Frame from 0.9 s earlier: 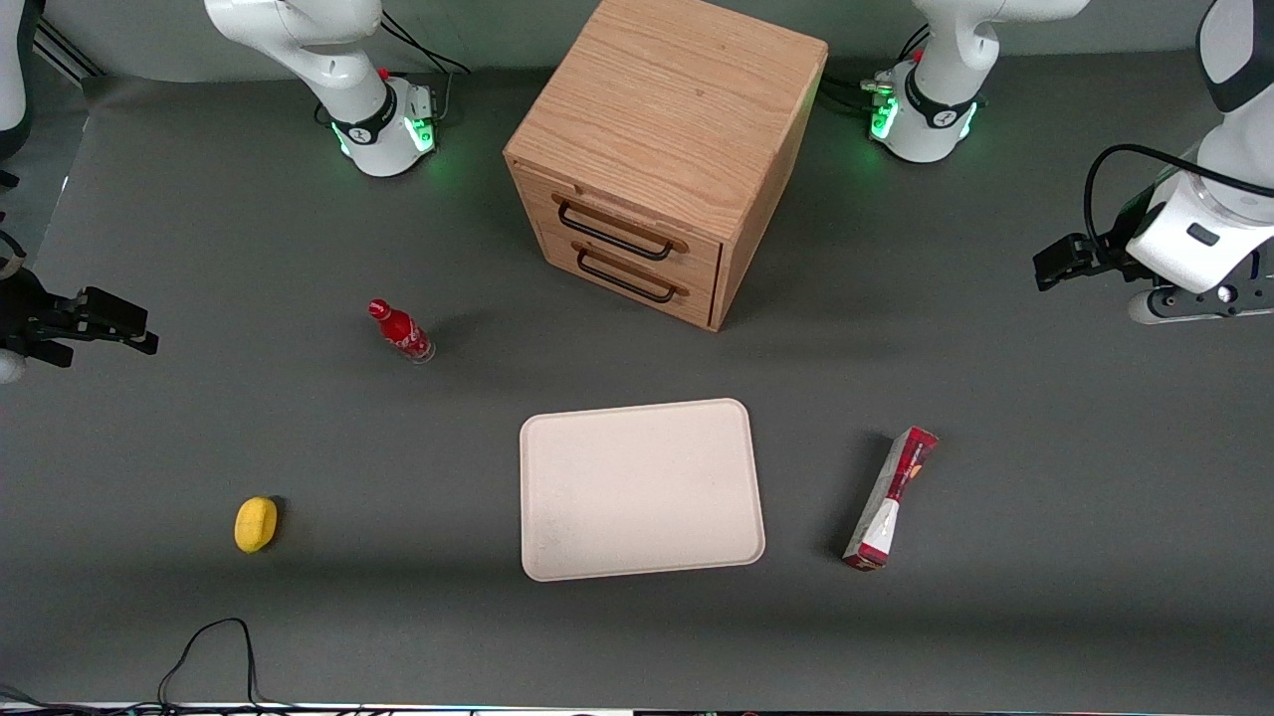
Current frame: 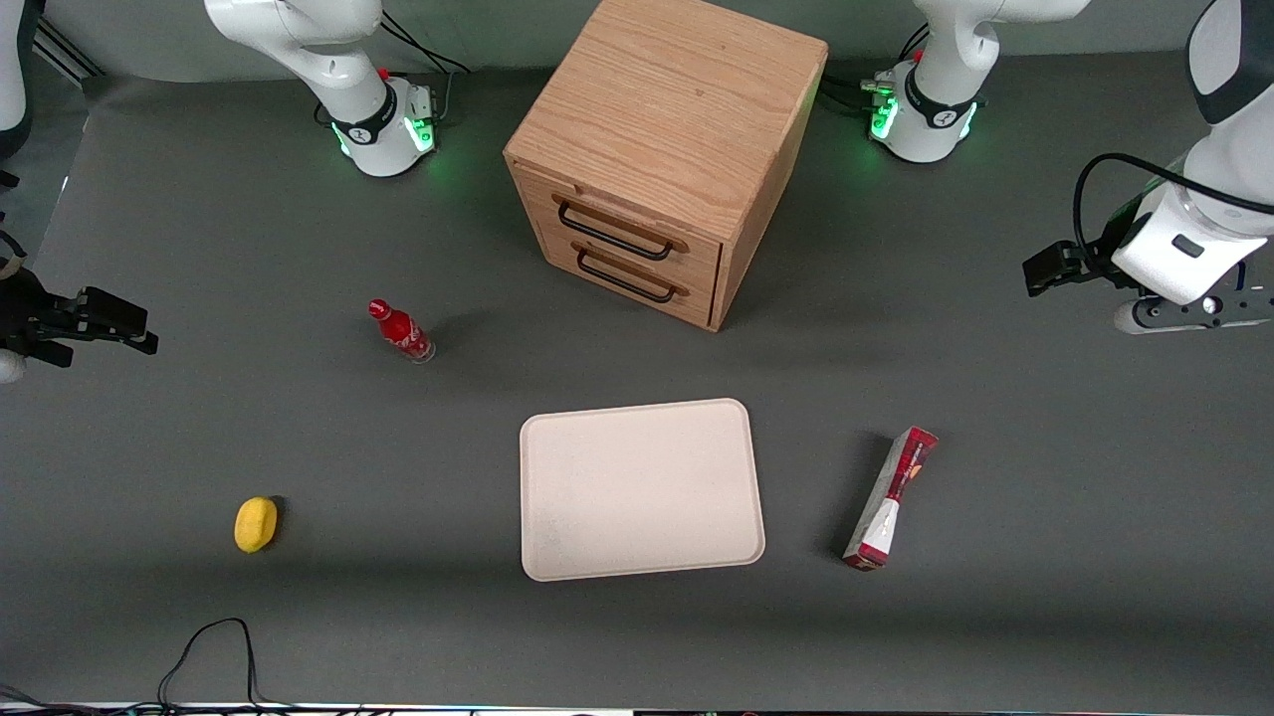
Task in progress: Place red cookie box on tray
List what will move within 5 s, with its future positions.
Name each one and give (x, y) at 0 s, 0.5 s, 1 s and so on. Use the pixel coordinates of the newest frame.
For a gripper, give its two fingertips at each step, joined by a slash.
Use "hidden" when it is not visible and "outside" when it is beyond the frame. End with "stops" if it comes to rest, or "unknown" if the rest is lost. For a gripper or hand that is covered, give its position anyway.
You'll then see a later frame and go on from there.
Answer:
red cookie box: (890, 499) (890, 499) (890, 499) (890, 499) (890, 499) (890, 499) (888, 498) (917, 476) (990, 372) (1016, 307) (884, 356)
gripper: (1031, 288)/(1110, 281) (945, 335)/(1027, 352) (919, 374)/(994, 406) (893, 426)/(957, 459) (872, 474)/(927, 504) (863, 479)/(915, 508) (877, 496)/(894, 505) (912, 478)/(914, 479) (1018, 365)/(1021, 365) (1014, 313)/(1016, 313) (902, 348)/(905, 348)

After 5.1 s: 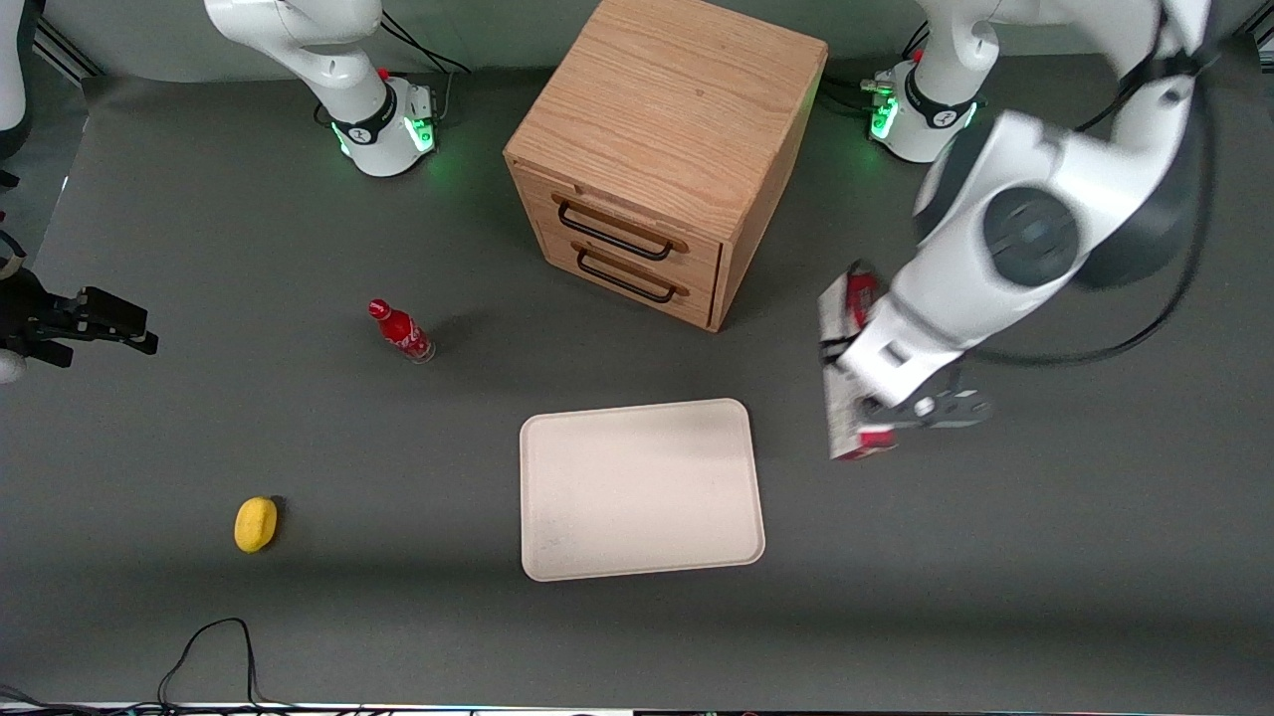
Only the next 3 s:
red cookie box: (856, 366) (731, 467) (719, 479) stops
gripper: (853, 372)/(855, 372) (726, 473)/(728, 473) (718, 482)/(719, 482) (710, 488)/(741, 484) (810, 460)/(879, 454) (951, 363)/(1025, 362) (1073, 310)/(1152, 304)

